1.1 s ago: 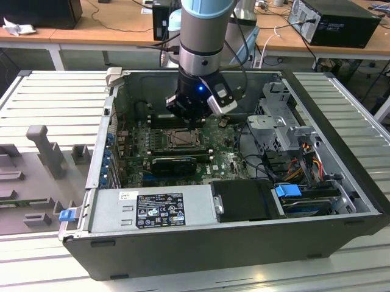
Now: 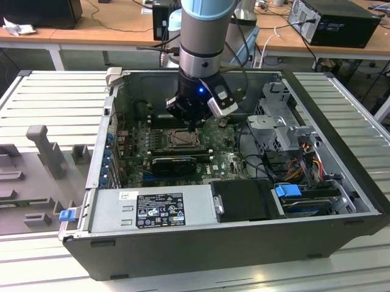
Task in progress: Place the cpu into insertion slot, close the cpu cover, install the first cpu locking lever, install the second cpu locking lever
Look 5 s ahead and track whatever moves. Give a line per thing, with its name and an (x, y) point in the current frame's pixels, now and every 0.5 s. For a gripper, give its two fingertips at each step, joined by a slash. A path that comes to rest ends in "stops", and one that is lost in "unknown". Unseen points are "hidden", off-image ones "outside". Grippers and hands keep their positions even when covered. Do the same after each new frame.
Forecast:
gripper: (191, 137)/(191, 137) (191, 138)/(190, 138) (192, 144)/(191, 145) (191, 145)/(191, 145) (190, 148)/(189, 148) (181, 149)/(180, 149) (178, 151)/(178, 151) (178, 154)/(178, 154) (175, 155)/(175, 155) (171, 155)/(171, 155) (168, 155)/(168, 155)

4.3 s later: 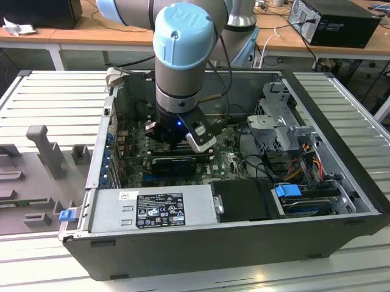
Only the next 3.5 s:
gripper: (172, 155)/(172, 155) (169, 155)/(169, 155) (167, 155)/(167, 155) (167, 156)/(167, 156) (166, 156)/(166, 156) (166, 156)/(166, 156) (166, 155)/(165, 155) (165, 151)/(165, 151)

